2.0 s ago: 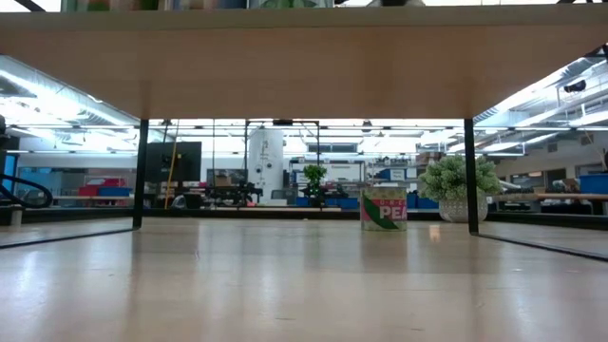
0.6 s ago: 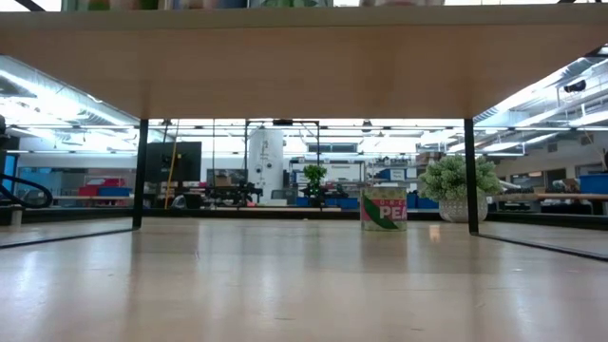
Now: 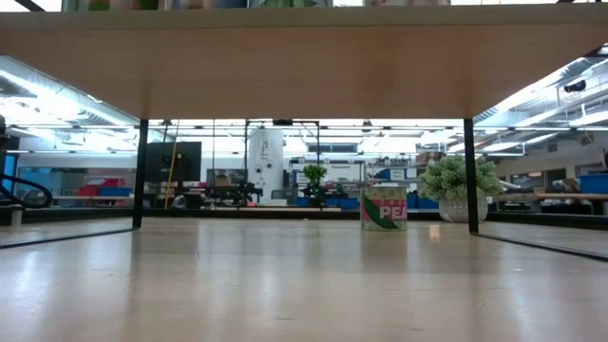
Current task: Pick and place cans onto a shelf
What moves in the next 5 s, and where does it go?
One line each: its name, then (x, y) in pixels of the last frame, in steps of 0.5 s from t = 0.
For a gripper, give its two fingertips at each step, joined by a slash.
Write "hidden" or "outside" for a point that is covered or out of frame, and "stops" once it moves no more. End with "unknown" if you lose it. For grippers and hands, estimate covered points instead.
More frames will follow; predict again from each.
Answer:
green and pink peas can: (384, 209) (384, 209) (384, 209) (384, 209) (384, 209) (384, 209) (384, 209) (384, 209) (380, 209) (375, 209) (370, 209)
pale pink can: (407, 2) (409, 2) (405, 2) (394, 2) (383, 2) (378, 2) (378, 2) (378, 2) hidden hidden hidden
black robot gripper: outside outside outside outside outside outside (362, 156)/(374, 118) (355, 184)/(379, 178) (364, 194)/(389, 192) (362, 197)/(385, 197) (361, 200)/(380, 202)

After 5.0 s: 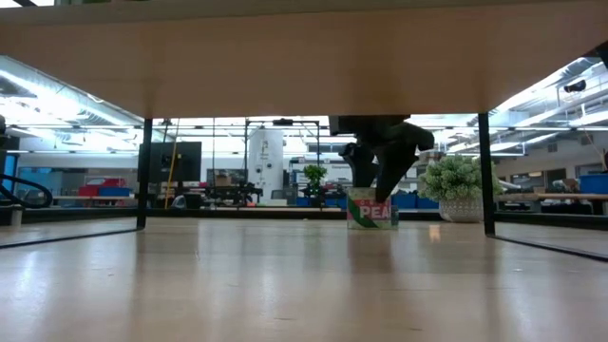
green and pink peas can: (370, 209) (352, 137) hidden hidden hidden hidden hidden hidden hidden hidden hidden
black robot gripper: (361, 200)/(380, 202) (344, 125)/(363, 123) outside outside outside outside outside outside outside outside outside

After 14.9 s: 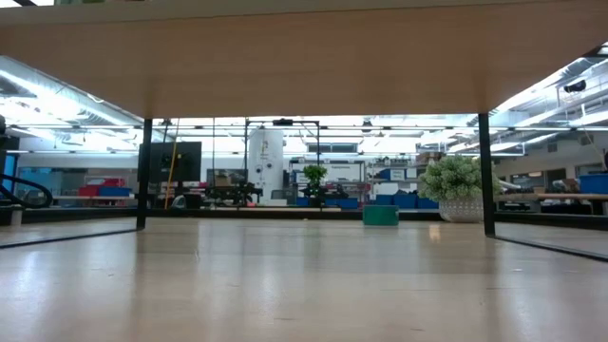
short green can: (381, 215) (381, 215) (381, 215) (381, 215) (379, 215) (377, 215) (375, 197) (362, 148) hidden hidden hidden
black robot gripper: outside (389, 120)/(399, 101) (396, 174)/(402, 169) (395, 207)/(400, 210) (382, 214)/(386, 219) (374, 215)/(374, 219) (379, 199)/(368, 202) (376, 151)/(350, 149) outside outside outside

